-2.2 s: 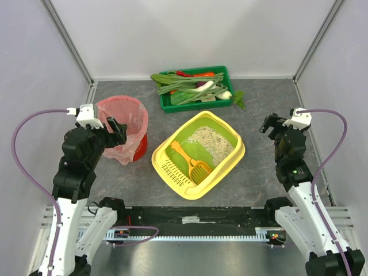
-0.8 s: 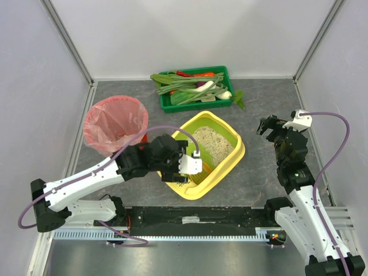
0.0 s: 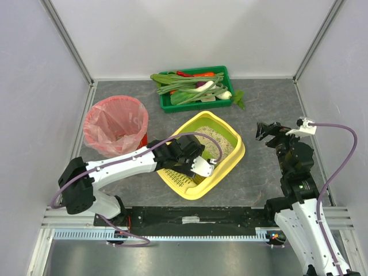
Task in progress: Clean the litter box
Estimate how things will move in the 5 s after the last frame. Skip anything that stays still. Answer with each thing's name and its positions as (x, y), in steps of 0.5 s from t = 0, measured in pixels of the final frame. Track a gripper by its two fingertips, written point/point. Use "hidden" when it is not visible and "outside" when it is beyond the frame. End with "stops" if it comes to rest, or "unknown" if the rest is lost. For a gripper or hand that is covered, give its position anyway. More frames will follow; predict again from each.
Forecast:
orange slotted litter scoop: (194, 164) (194, 164) (194, 164) (195, 163) (200, 157) (200, 150) (190, 142) (189, 140) stops
robot's left gripper: (189, 146)/(183, 163) (190, 145)/(184, 162) (185, 148)/(179, 162) (185, 151)/(182, 160) (187, 149)/(186, 152) (179, 148)/(179, 151) (171, 142)/(171, 142) (167, 145)/(167, 145) (170, 138)/(170, 138) stops
robot's right gripper: (258, 121)/(277, 126) (256, 125)/(274, 129) (253, 126)/(271, 130) (251, 128)/(268, 131) (251, 128)/(268, 132) (250, 129)/(267, 132) (242, 130)/(259, 132) (231, 129)/(244, 131) (218, 131)/(227, 133) (205, 134)/(212, 136) (200, 138)/(204, 139)

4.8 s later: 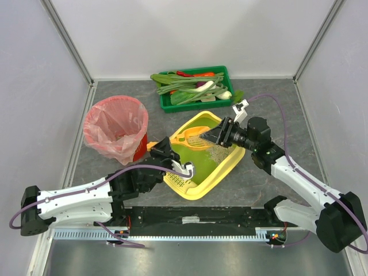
orange slotted litter scoop: (188, 139) (188, 139) (191, 141) (195, 144) (195, 144) (194, 145) (193, 147) stops
robot's left gripper: (169, 139)/(169, 139) (168, 139)/(168, 139) (168, 145)/(173, 164) (167, 155)/(175, 174) (171, 153)/(181, 169) (171, 157)/(178, 167) (171, 159)/(176, 166) (171, 161)/(176, 168) (168, 162)/(173, 167) (172, 160)/(178, 164) (177, 156)/(183, 159)
robot's right gripper: (200, 136)/(206, 137) (201, 139)/(201, 139) (204, 137)/(204, 137) (206, 138)/(206, 138) (207, 138)/(207, 138) (205, 140)/(205, 140) (204, 141)/(204, 141) (203, 141)/(210, 139) (219, 125)/(233, 122) (244, 110)/(264, 114) (257, 109)/(278, 116)

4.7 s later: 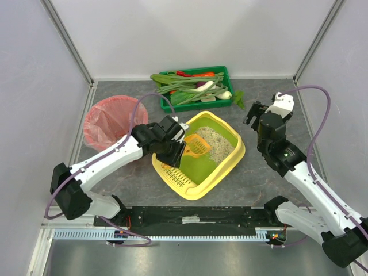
orange slotted litter scoop: (189, 149) (193, 147) (195, 145) (198, 141) (195, 146) (193, 148) (193, 145) (191, 144) (191, 146) (191, 147) (194, 145)
robot's left gripper: (172, 163)/(178, 166) (181, 155)/(187, 158) (177, 155)/(183, 158) (182, 149)/(189, 152) (178, 159)/(185, 161) (176, 161)/(182, 163) (178, 156)/(185, 158) (179, 157)/(185, 158) (176, 162)/(182, 163) (179, 160)/(184, 162) (179, 158)/(185, 160)
robot's right gripper: (252, 109)/(272, 115) (258, 111)/(278, 117) (261, 111)/(281, 118) (257, 111)/(278, 118) (255, 112)/(276, 118) (253, 113)/(274, 119) stops

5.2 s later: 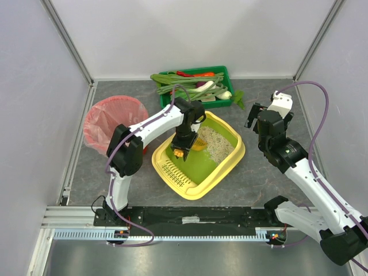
orange slotted litter scoop: (194, 145) (194, 145) (195, 144) (197, 143) (197, 142) (198, 141) (199, 139) (201, 137) (201, 136) (202, 135) (204, 133)
yellow and green litter box: (198, 155) (198, 155) (198, 154) (199, 150) (199, 150) (199, 149) (200, 147) (200, 146) (200, 145) (201, 144) (202, 141)
beige litter clump: (208, 138) (208, 138) (209, 136) (209, 133) (209, 133) (210, 132) (210, 131) (211, 129) (211, 128) (212, 128) (214, 125)
robot's left gripper: (179, 158)/(184, 160) (177, 157)/(183, 159) (178, 155)/(183, 158) (179, 155)/(184, 158) (180, 154)/(185, 157) (181, 153)/(186, 156) (182, 151)/(187, 154) (186, 148)/(190, 151) (186, 147)/(191, 150) (187, 147)/(192, 149) (191, 143)/(196, 146)

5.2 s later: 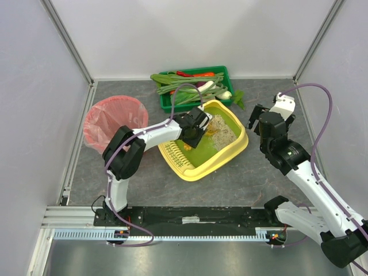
robot's left gripper: (191, 143)/(196, 146) (190, 143)/(194, 146) (194, 141)/(198, 144) (195, 140)/(199, 143) (196, 140)/(200, 142) (194, 141)/(198, 144) (189, 142)/(193, 146) (192, 142)/(196, 145) (189, 148)/(193, 151) (188, 151)/(192, 154) (187, 151)/(191, 153)
robot's right gripper: (254, 116)/(275, 122) (254, 116)/(274, 122) (253, 117)/(273, 123) (252, 117)/(273, 123) (252, 117)/(272, 123) (251, 116)/(271, 121) (248, 116)/(269, 120) stops

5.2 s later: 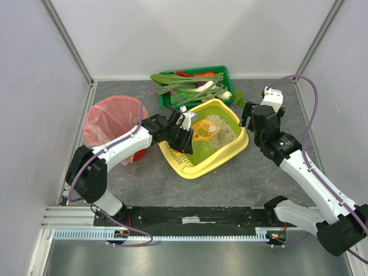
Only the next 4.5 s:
orange slotted litter scoop: (200, 134) (199, 134) (200, 135) (200, 136) (200, 137) (202, 137) (203, 131) (193, 116) (178, 108) (154, 105)
beige litter clump: (212, 129) (211, 129) (210, 130) (206, 131) (203, 131) (206, 129) (208, 122) (194, 107) (177, 99) (150, 98)
robot's left gripper: (188, 151)/(192, 153) (188, 152)/(192, 154) (188, 152)/(192, 154) (189, 152)/(193, 155) (188, 154)/(193, 156) (188, 153)/(192, 156) (190, 149)/(194, 153) (182, 134)/(187, 136) (175, 131)/(180, 132) (152, 124)/(157, 123)

